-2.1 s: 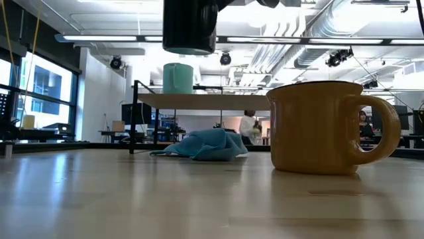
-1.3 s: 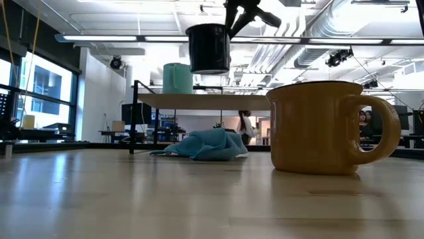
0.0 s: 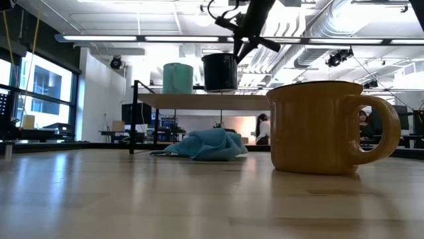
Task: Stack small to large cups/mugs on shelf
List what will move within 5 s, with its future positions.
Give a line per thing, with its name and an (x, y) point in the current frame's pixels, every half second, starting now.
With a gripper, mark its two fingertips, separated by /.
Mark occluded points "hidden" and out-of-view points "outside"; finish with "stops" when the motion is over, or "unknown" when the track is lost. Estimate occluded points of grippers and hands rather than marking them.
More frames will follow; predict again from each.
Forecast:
black mug: (220, 73) (219, 75) (217, 77) stops
robot's right gripper: (233, 70)/(233, 70) (231, 73)/(231, 73) (230, 76)/(230, 76) (230, 77)/(230, 77) (227, 81)/(227, 81) (228, 80)/(228, 80) (230, 79)/(230, 79) stops

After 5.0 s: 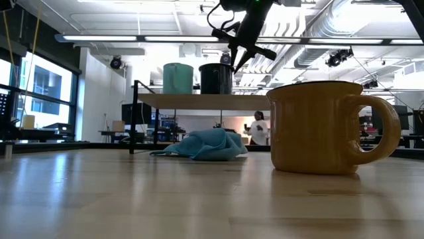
robot's right gripper: (230, 79)/(232, 80) (230, 79)/(232, 80) (230, 79)/(232, 80) (228, 78)/(232, 79) (228, 78)/(232, 80) (227, 76)/(232, 78) (233, 67)/(238, 69) (248, 30)/(252, 31) (281, 3)/(285, 5) (290, 2)/(294, 5) outside

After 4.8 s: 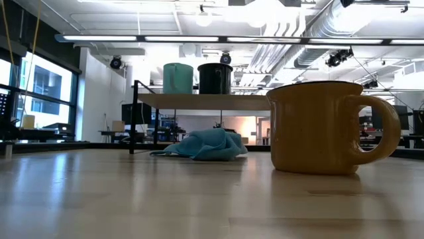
robot's right gripper: outside/(286, 5) outside outside outside (276, 3)/(275, 12) (289, 38)/(289, 42) (321, 63)/(316, 69) (319, 74)/(311, 82) (307, 90)/(299, 98) (289, 106)/(282, 112) (283, 126)/(277, 130)

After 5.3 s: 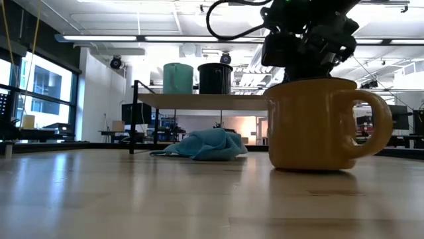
mustard yellow mug: (321, 123) (298, 96) (286, 49) (275, 29) (267, 43) (262, 52) (260, 63) (259, 74) (257, 78) stops
robot's right gripper: (282, 131)/(282, 131) (276, 109)/(276, 109) (280, 66)/(280, 66) (272, 36)/(272, 36) (263, 47)/(263, 47) (261, 56)/(261, 56) (260, 69)/(260, 69) (260, 77)/(260, 77) (258, 82)/(258, 82) (257, 86)/(257, 86) (258, 86)/(259, 87)

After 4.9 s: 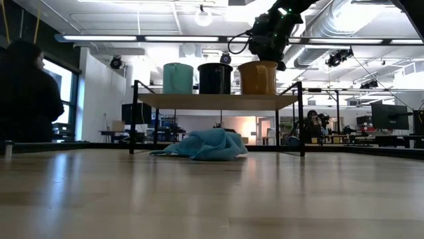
robot's right gripper: (258, 86)/(258, 86) (258, 86)/(259, 87) (258, 86)/(259, 87) (257, 85)/(258, 86) (258, 85)/(260, 87) (258, 84)/(260, 86) (261, 73)/(263, 75) (269, 38)/(270, 41) outside outside outside

